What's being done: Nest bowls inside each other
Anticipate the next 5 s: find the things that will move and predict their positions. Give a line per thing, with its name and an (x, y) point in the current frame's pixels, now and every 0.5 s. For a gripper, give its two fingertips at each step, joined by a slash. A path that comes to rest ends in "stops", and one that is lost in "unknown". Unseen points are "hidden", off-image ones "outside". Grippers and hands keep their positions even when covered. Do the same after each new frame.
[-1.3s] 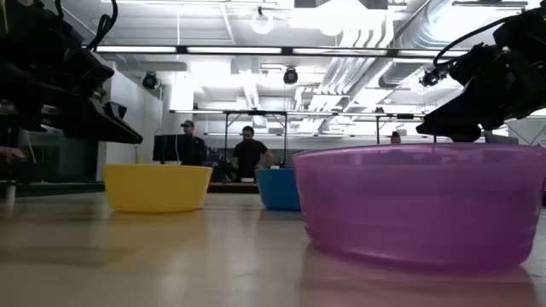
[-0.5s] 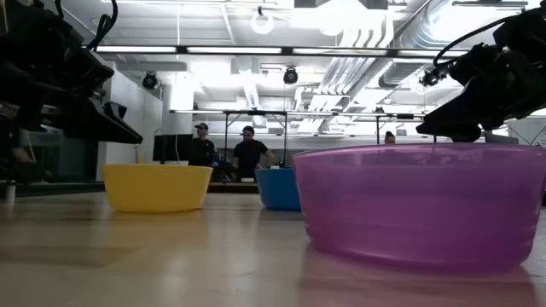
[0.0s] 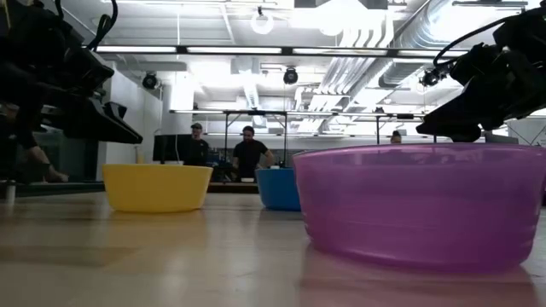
robot's left gripper: (140, 143)/(136, 144) (140, 143)/(136, 144) (141, 142)/(136, 142) (153, 115)/(150, 113) (175, 119)/(173, 117) (205, 115)/(203, 112) (191, 124)/(191, 120) (190, 125)/(191, 121) (175, 137)/(175, 135) (172, 156)/(172, 155) (168, 157)/(168, 156)

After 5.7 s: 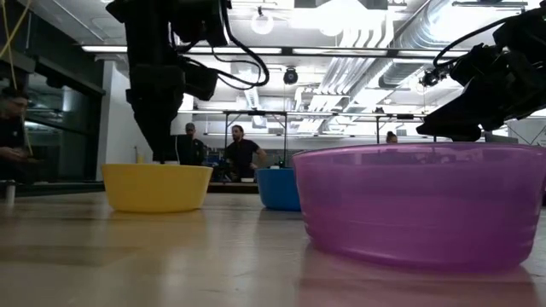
yellow bowl: (157, 188) (157, 188) (157, 188) (157, 188) (157, 188) (156, 188) (159, 188) (176, 179) (201, 167) (270, 94) (284, 72)
robot's left gripper: (162, 163)/(162, 163) (162, 174)/(162, 174) (162, 176)/(161, 177) (163, 179)/(161, 180) (163, 179)/(162, 180) (162, 179)/(162, 179) (163, 178)/(163, 178) (184, 161)/(184, 161) (202, 154)/(202, 154) (257, 103)/(257, 103) (267, 87)/(267, 87)
robot's right gripper: (424, 122)/(418, 130) (424, 122)/(418, 130) (424, 122)/(418, 130) (424, 122)/(418, 130) (424, 122)/(418, 130) (424, 122)/(418, 130) (424, 122)/(418, 130) (424, 122)/(418, 130) (424, 122)/(418, 130) (424, 122)/(418, 130) (416, 95)/(411, 108)

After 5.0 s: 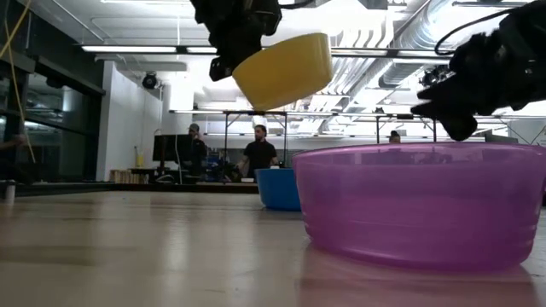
yellow bowl: (284, 72) (276, 77) (282, 89) (290, 102) (285, 100) (280, 98) (278, 103) (277, 108) (271, 110) (263, 112) (265, 102)
robot's left gripper: (267, 87)/(267, 87) (255, 94)/(255, 94) (277, 104)/(277, 104) (274, 113)/(274, 113) (276, 111)/(276, 111) (273, 111)/(273, 111) (274, 123)/(274, 123) (286, 115)/(286, 115) (281, 115)/(281, 115) (276, 116)/(276, 116) (283, 103)/(283, 103)
robot's right gripper: (416, 95)/(411, 108) (417, 59)/(408, 76) (385, 52)/(375, 66) (391, 12)/(374, 27) (370, 32)/(352, 42) (356, 33)/(339, 41) (348, 42)/(331, 46) (342, 39)/(324, 43) (333, 52)/(316, 54) (331, 59)/(311, 60) (323, 58)/(304, 57)

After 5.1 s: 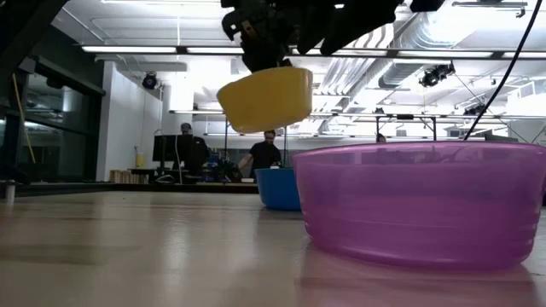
yellow bowl: (266, 100) (263, 98) (254, 94) (238, 101) (236, 98) (232, 96) (239, 99) (257, 110) (273, 110) (287, 116) (291, 124)
robot's left gripper: (281, 102)/(281, 102) (278, 101)/(278, 101) (270, 100)/(270, 100) (257, 105)/(257, 105) (261, 101)/(261, 101) (255, 101)/(255, 101) (251, 106)/(251, 106) (250, 116)/(250, 116) (253, 119)/(253, 119) (272, 120)/(272, 120) (269, 123)/(269, 123)
robot's right gripper: (321, 57)/(302, 56) (317, 52)/(298, 50) (313, 36)/(293, 37) (296, 49)/(277, 47) (302, 48)/(281, 45) (309, 47)/(287, 46) (319, 60)/(301, 60) (323, 60)/(316, 64) (318, 68)/(319, 77) (311, 70)/(318, 80) (311, 79)/(321, 87)

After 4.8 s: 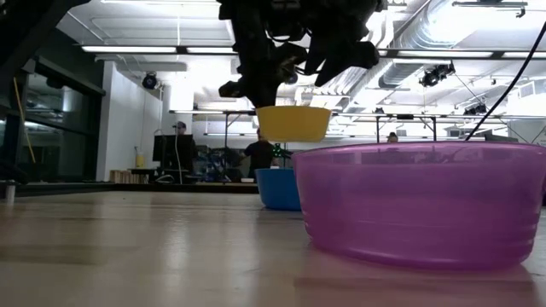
yellow bowl: (293, 124) (288, 125) (287, 125) (282, 130) (282, 129) (277, 128) (280, 121) (283, 115) stops
robot's left gripper: (270, 122)/(270, 122) (266, 123)/(266, 123) (265, 122)/(265, 122) (261, 125)/(261, 125) (261, 125)/(261, 125) (259, 125)/(259, 125) (261, 117)/(261, 117) stops
robot's right gripper: (309, 76)/(319, 85) (321, 86)/(332, 93) (318, 92)/(330, 98) (320, 65)/(331, 75) (323, 95)/(337, 102) (313, 102)/(328, 111) (311, 102)/(326, 111) (310, 101)/(325, 110) stops

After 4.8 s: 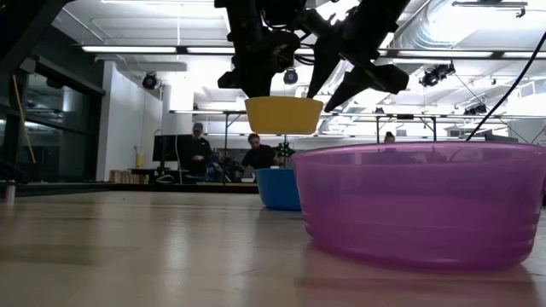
yellow bowl: (283, 115) (282, 118) (282, 120) (282, 120) (281, 118) (278, 112) (275, 107) (273, 104) stops
robot's left gripper: (264, 113)/(264, 113) (263, 114)/(263, 114) (263, 114)/(264, 113) (268, 112)/(270, 111) (273, 111)/(274, 110) (273, 111)/(273, 110) (273, 98)/(273, 97) (280, 95)/(282, 91) (283, 95)/(284, 88) (292, 90)/(293, 83) (300, 86)/(300, 79)
robot's right gripper: (311, 100)/(326, 110) (316, 104)/(319, 105) (318, 105)/(318, 105) (317, 104)/(318, 104) (317, 104)/(317, 104) (316, 103)/(316, 103) stops

